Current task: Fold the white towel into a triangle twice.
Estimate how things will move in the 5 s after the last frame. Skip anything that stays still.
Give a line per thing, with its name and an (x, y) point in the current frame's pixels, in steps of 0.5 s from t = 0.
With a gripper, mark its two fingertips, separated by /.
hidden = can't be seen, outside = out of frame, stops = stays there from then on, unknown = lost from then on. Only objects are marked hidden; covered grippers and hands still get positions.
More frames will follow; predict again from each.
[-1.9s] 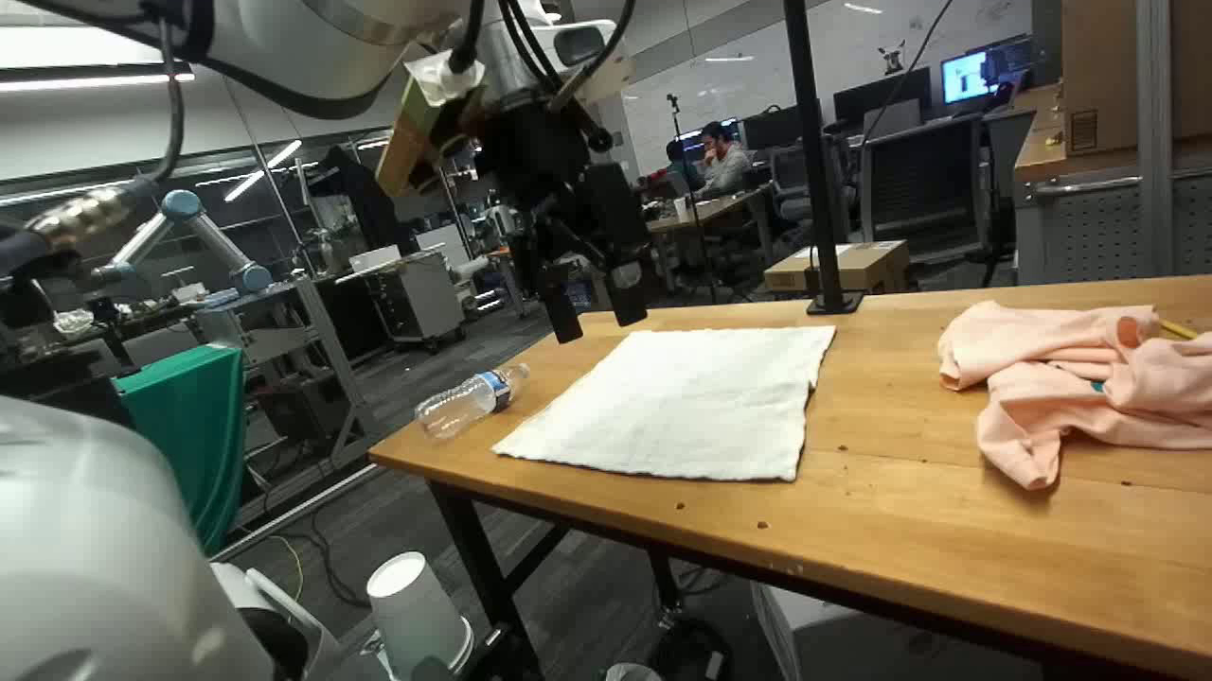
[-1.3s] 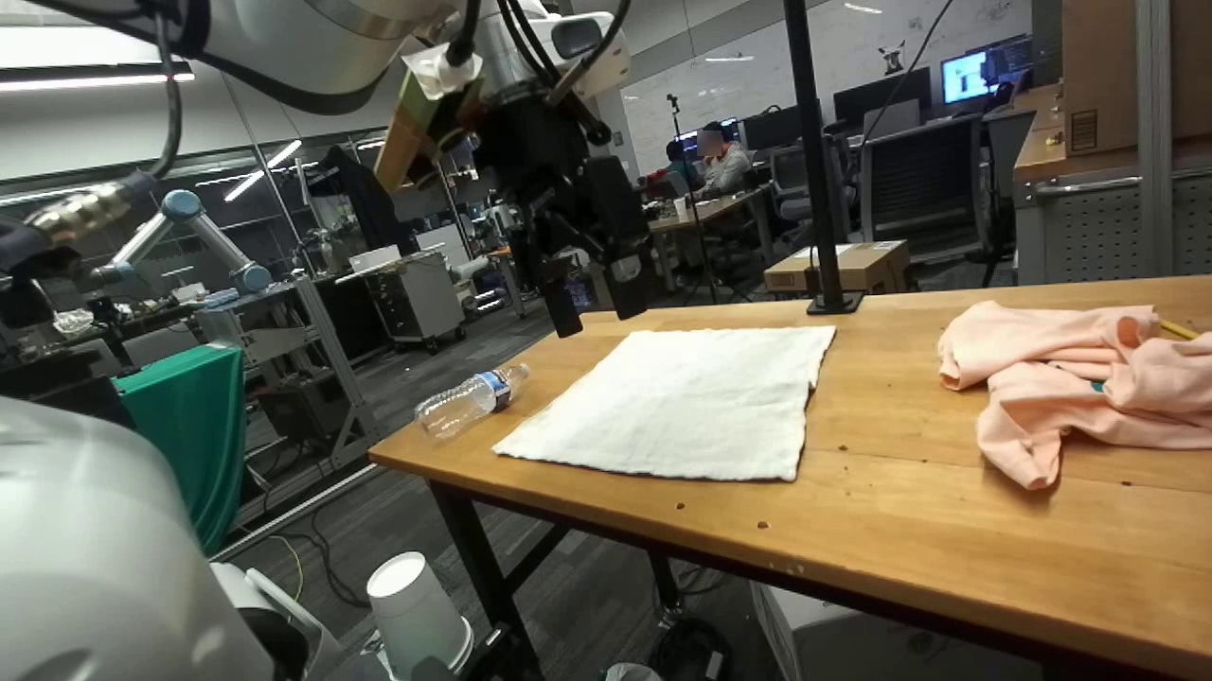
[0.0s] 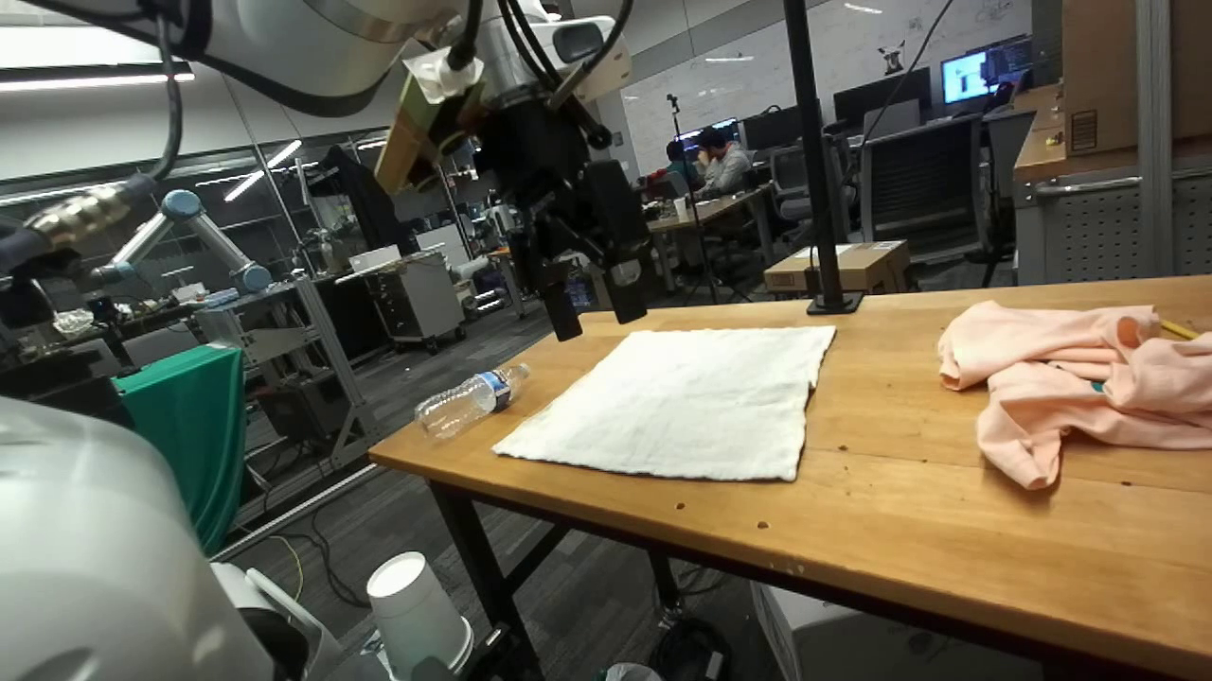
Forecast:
gripper: (636, 317)/(576, 336) (674, 327)/(608, 341) (738, 345)/(666, 350) (796, 363)/(718, 365) (830, 405)/(749, 399) (846, 436)/(765, 426) (829, 477)/(754, 458) (806, 480)/(759, 466) (784, 479)/(777, 477) (775, 468)/(768, 467) (723, 404)/(716, 405)

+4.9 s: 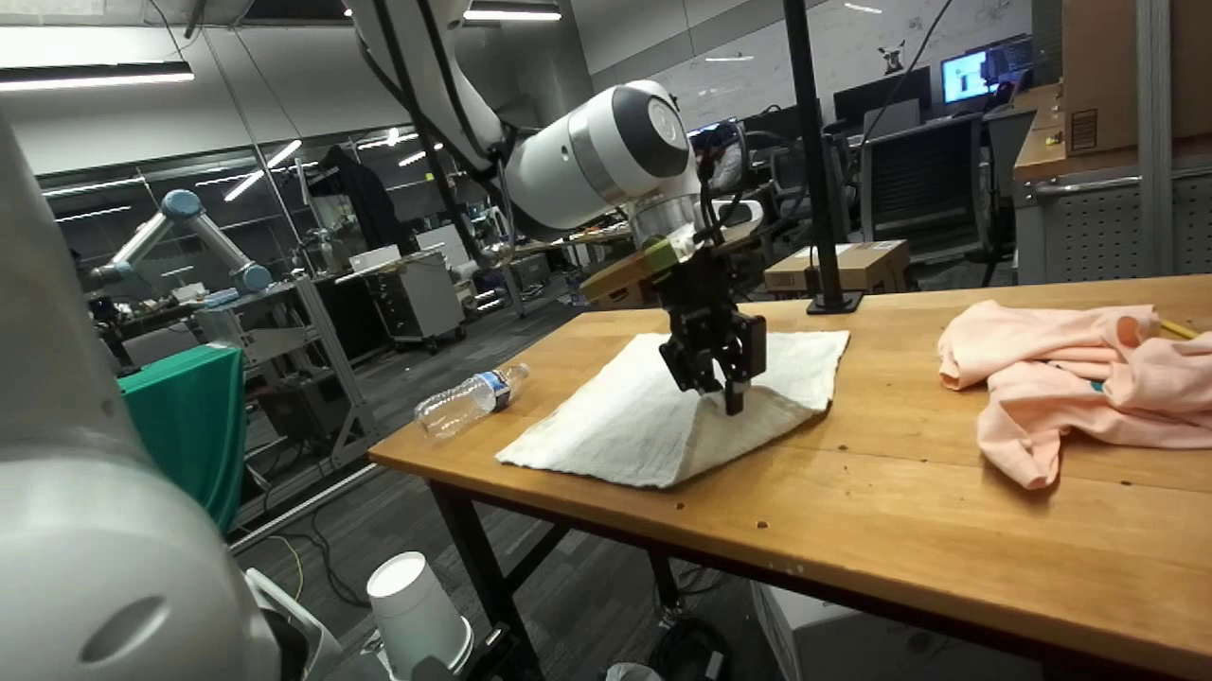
white towel: (678, 403) (666, 396) (657, 375) (651, 352) (638, 358) (638, 366) stops
gripper: (739, 417)/(733, 418) (684, 386)/(678, 387) (648, 316)/(644, 318) (624, 276)/(621, 278) (609, 296)/(606, 297) (604, 295)/(595, 297) (614, 267)/(587, 270) (665, 219)/(634, 225) (735, 206)/(699, 213) (785, 242)/(744, 245) (798, 248)/(756, 248)

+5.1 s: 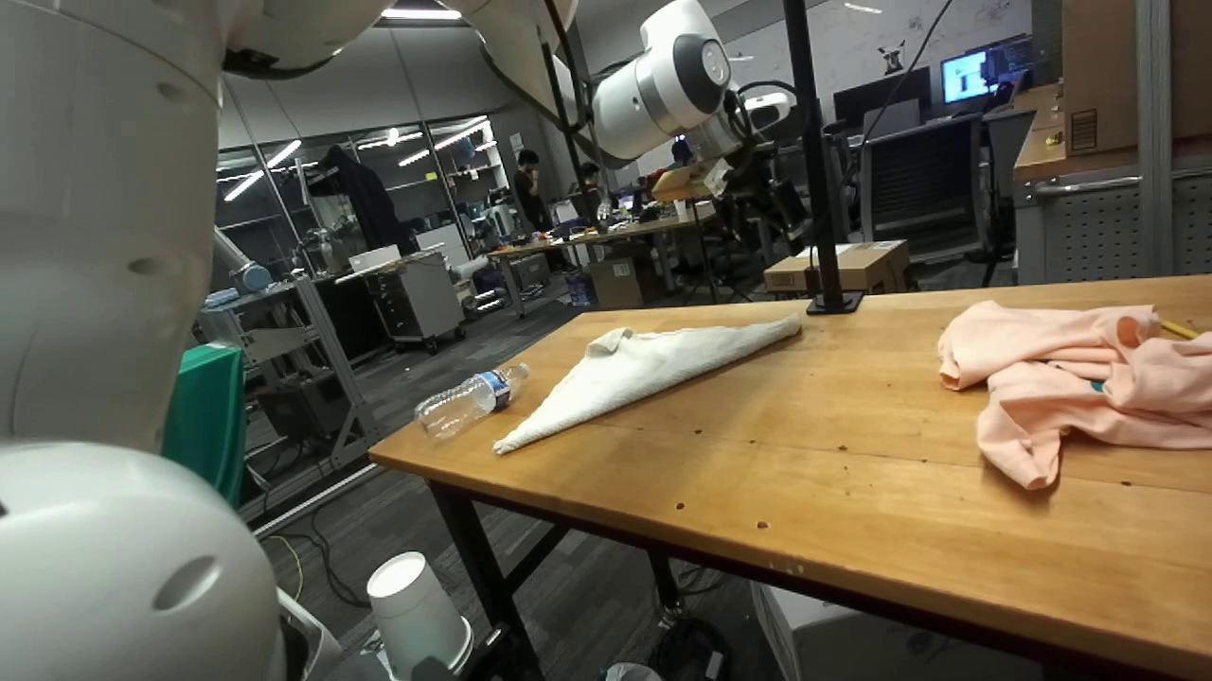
white towel: (638, 373) (638, 373) (638, 373) (638, 373) (640, 373) (639, 373) (638, 371) (628, 367) (612, 371) (594, 380) (578, 388)
gripper: (797, 252)/(756, 252) (787, 290)/(747, 288) (788, 316)/(749, 311) (789, 337)/(750, 331) (779, 335)/(762, 332) (771, 336)/(769, 335) (756, 324)/(754, 324) (699, 271)/(697, 271) (642, 290)/(641, 290) (597, 323)/(596, 323) (558, 340)/(557, 340)

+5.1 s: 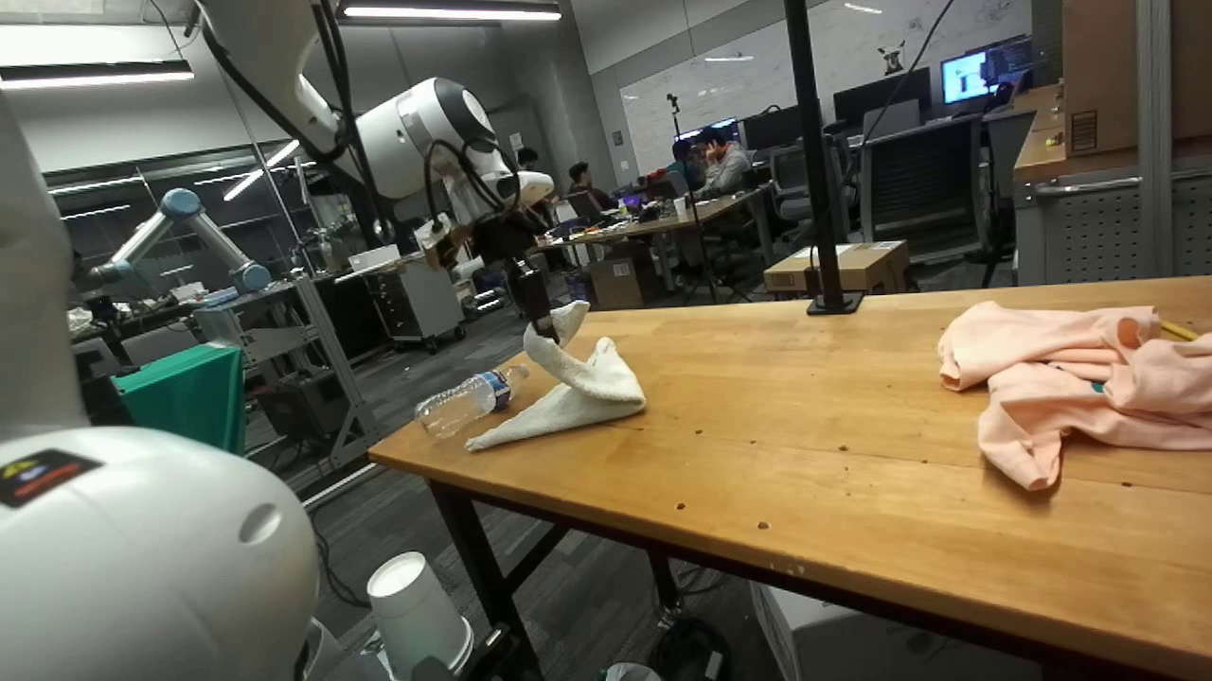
white towel: (576, 390) (569, 396) (556, 402) (529, 413) (520, 416) stops
gripper: (554, 342)/(553, 343) (536, 372)/(536, 373) (512, 399)/(512, 399) (454, 415)/(454, 415) (433, 420)/(443, 421) (431, 417)/(447, 418) (472, 378)/(488, 377) (563, 294)/(570, 285) (622, 245)/(634, 222) stops

